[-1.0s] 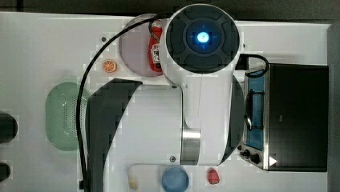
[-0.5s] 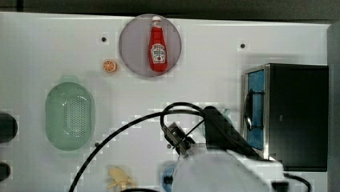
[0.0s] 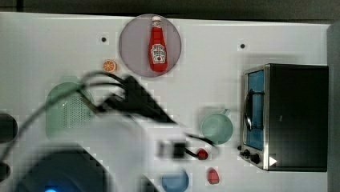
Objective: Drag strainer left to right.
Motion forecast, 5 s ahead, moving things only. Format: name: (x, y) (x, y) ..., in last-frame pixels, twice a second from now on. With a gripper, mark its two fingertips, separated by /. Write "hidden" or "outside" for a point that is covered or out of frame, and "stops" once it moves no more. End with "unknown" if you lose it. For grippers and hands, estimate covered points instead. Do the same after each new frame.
green oval strainer: (70, 116) (70, 116) (70, 116) (72, 115) (81, 115) (95, 110) (128, 113) (148, 114) (167, 114) (182, 115) (182, 115)
robot gripper: (109, 130)/(143, 146) (49, 117)/(72, 124) (67, 117)/(87, 117) (89, 118)/(97, 117) (100, 117)/(105, 117) (114, 113)/(119, 114) (147, 115)/(152, 115) (167, 116)/(172, 116) (186, 117)/(191, 117) (200, 117)/(208, 117) (199, 114)/(217, 114)

